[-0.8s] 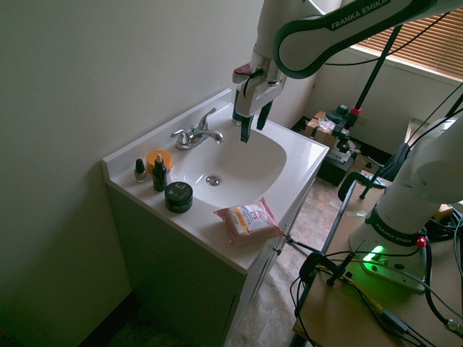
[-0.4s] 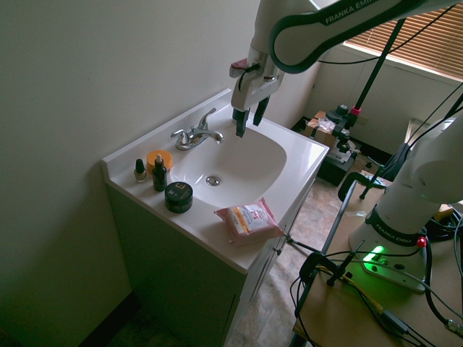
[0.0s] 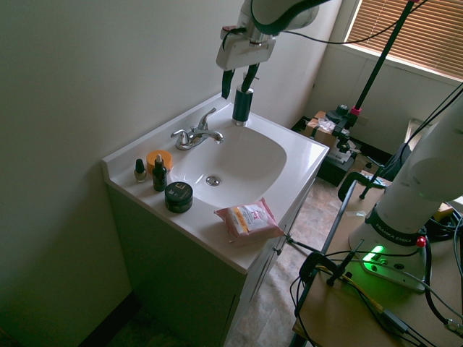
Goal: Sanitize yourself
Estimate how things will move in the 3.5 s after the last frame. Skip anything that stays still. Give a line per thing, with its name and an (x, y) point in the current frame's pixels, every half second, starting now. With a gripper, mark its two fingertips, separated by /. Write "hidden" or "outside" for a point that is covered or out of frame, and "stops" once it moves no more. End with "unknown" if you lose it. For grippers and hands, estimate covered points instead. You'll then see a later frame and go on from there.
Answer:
robot gripper: (224, 98)/(243, 92) (224, 73)/(241, 72) (234, 71)/(243, 71) (243, 71)/(245, 71) (245, 75)/(247, 75) (244, 75)/(246, 76) (245, 83)/(247, 84) (251, 109)/(252, 109)

